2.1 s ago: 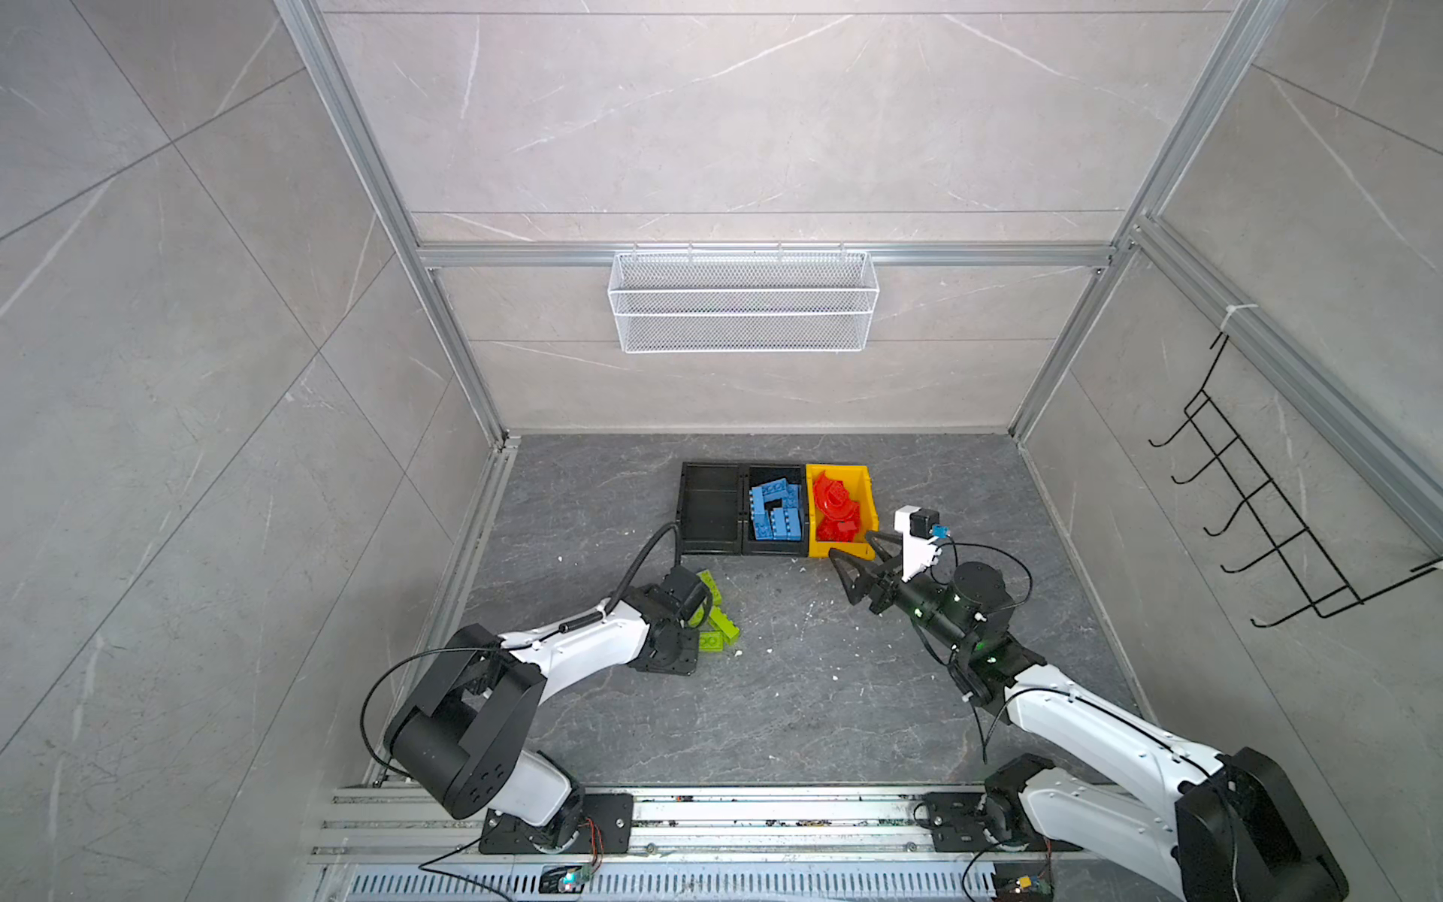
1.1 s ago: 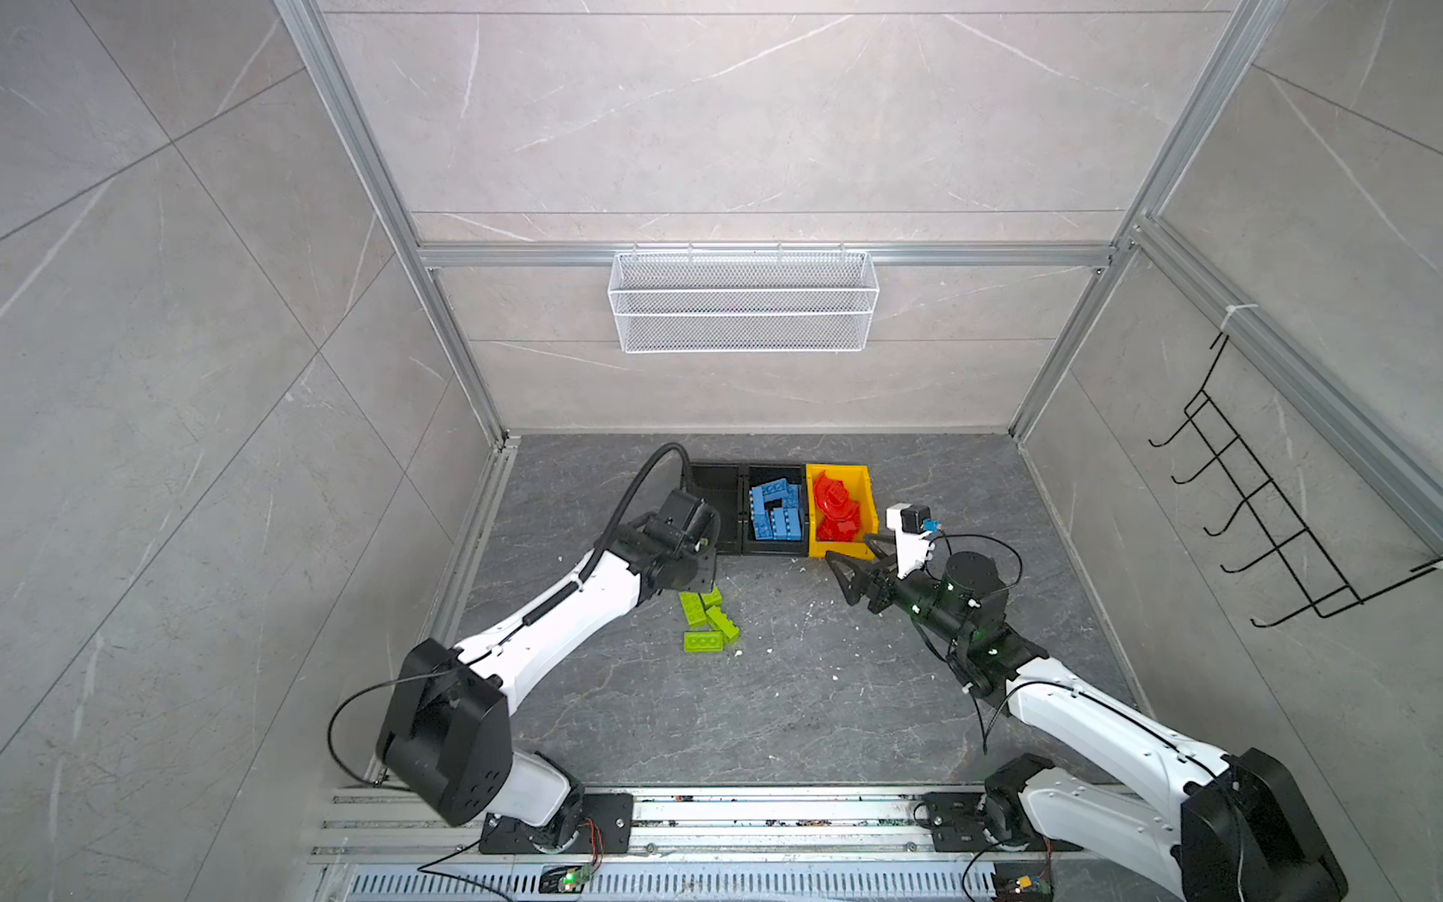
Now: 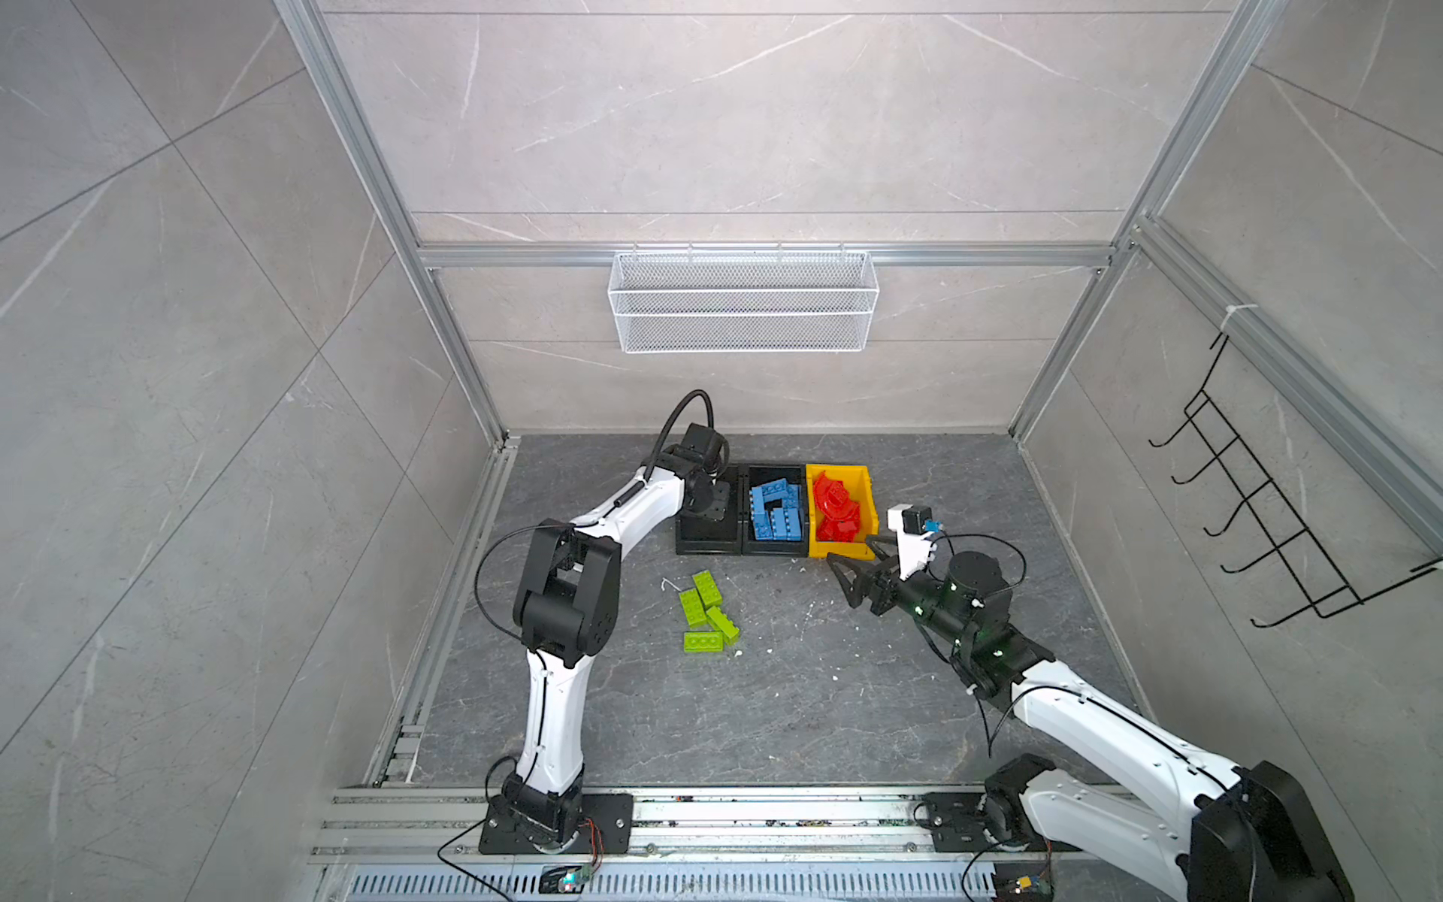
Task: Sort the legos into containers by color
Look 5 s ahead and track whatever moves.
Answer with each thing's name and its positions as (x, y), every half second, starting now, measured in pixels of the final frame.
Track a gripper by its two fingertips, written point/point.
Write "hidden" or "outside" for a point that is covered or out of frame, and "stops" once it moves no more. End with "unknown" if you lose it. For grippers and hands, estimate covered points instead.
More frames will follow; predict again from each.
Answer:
left gripper: (697, 512)/(719, 516) (693, 517)/(727, 522) (698, 591)/(733, 596) (702, 612)/(738, 616) (707, 613)/(743, 618) (710, 613)/(741, 618) (714, 606)/(737, 611) (722, 553)/(745, 558) (711, 501)/(734, 505) (703, 498)/(732, 503) (697, 527)/(732, 531)

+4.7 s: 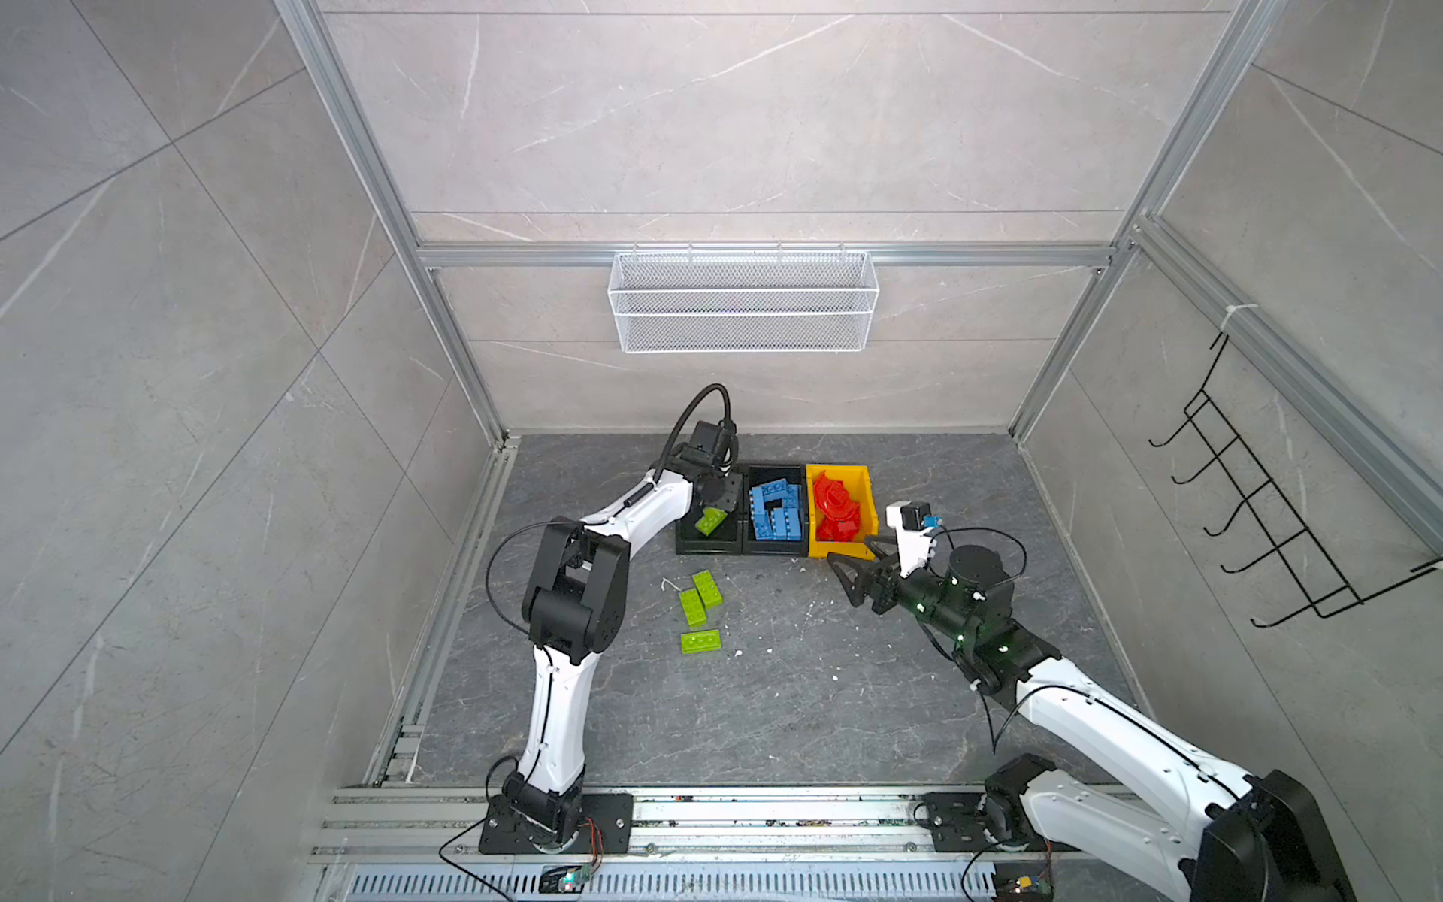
left gripper: (701, 496)/(735, 501) (694, 554)/(729, 558) (690, 603)/(727, 607) (690, 640)/(728, 643) (688, 642)/(725, 644) (689, 640)/(721, 642) (690, 583)/(718, 586) (692, 531)/(719, 535) (694, 510)/(723, 514) (687, 517)/(723, 521) (685, 584)/(721, 589)

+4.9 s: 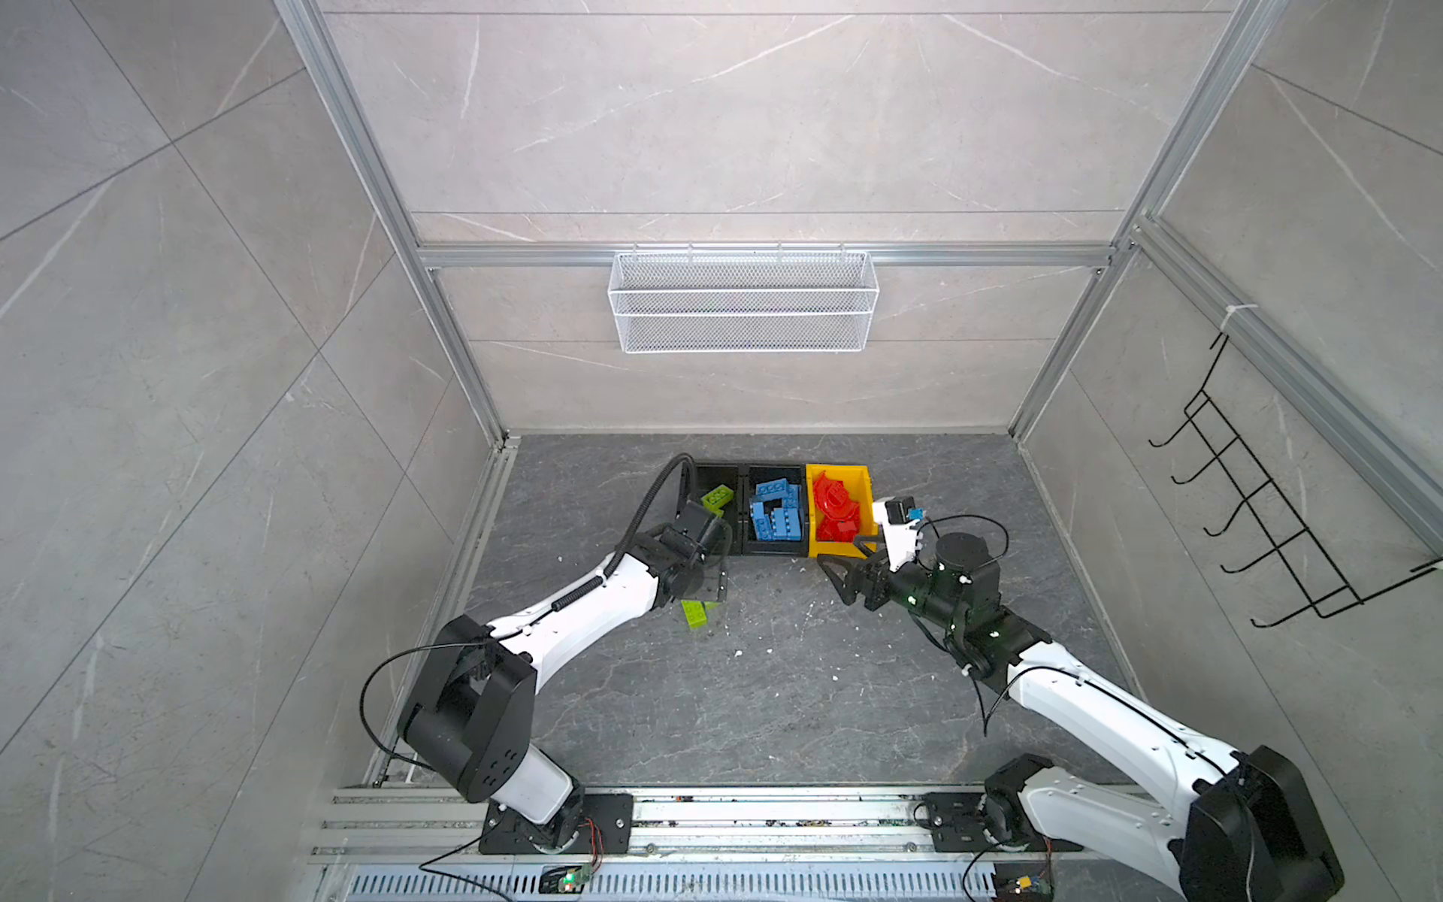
green lego brick: (692, 607) hidden hidden hidden hidden hidden hidden hidden hidden hidden (728, 503)
left gripper: (685, 582)/(721, 586) (682, 600)/(716, 605) (679, 612)/(712, 617) (681, 609)/(709, 614) (682, 606)/(707, 611) (688, 577)/(710, 582) (698, 520)/(720, 524) (705, 505)/(727, 509) (708, 499)/(732, 504) (706, 500)/(736, 504) (694, 529)/(727, 534)

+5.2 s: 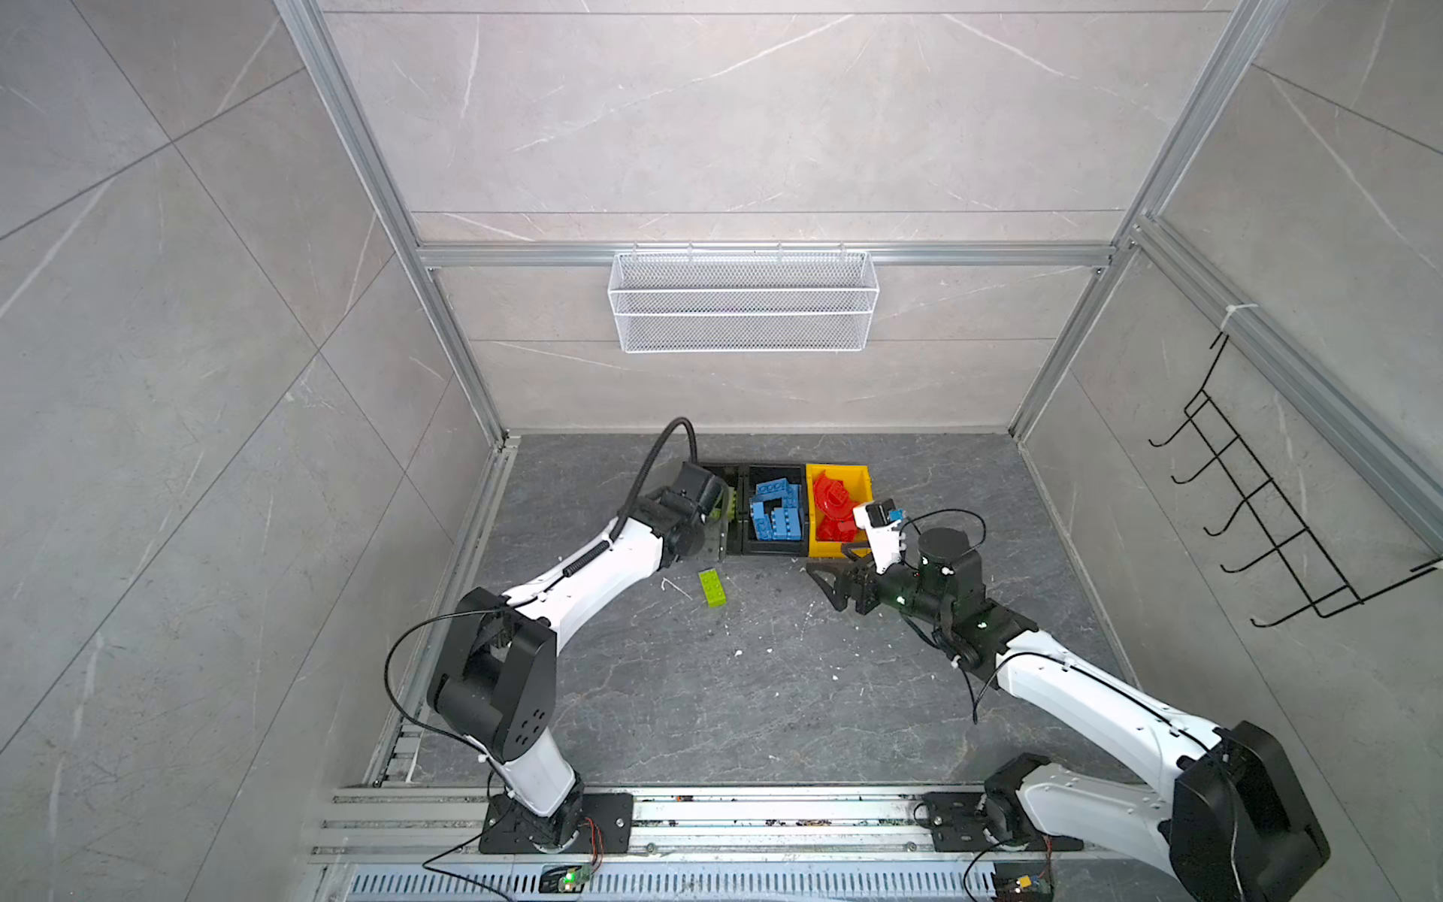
green lego brick: (713, 589) (713, 589) (713, 589) (712, 589) (708, 586) hidden hidden (713, 509) stops
left gripper: (688, 543)/(721, 548) (699, 575)/(733, 580) (699, 582)/(730, 585) (699, 586)/(726, 589) (697, 574)/(720, 576) (703, 514)/(725, 518) (705, 486)/(729, 491) (684, 509)/(711, 512) (635, 534)/(663, 536) (592, 558)/(621, 559) (577, 577)/(603, 580)
right gripper: (805, 566)/(843, 548) (803, 566)/(841, 548) (803, 566)/(840, 548) (803, 567)/(839, 548) (803, 568)/(839, 548) (801, 568)/(837, 548) (800, 570)/(836, 550) (815, 573)/(846, 548) (858, 574)/(876, 537) (895, 577)/(902, 531) (905, 587)/(913, 549)

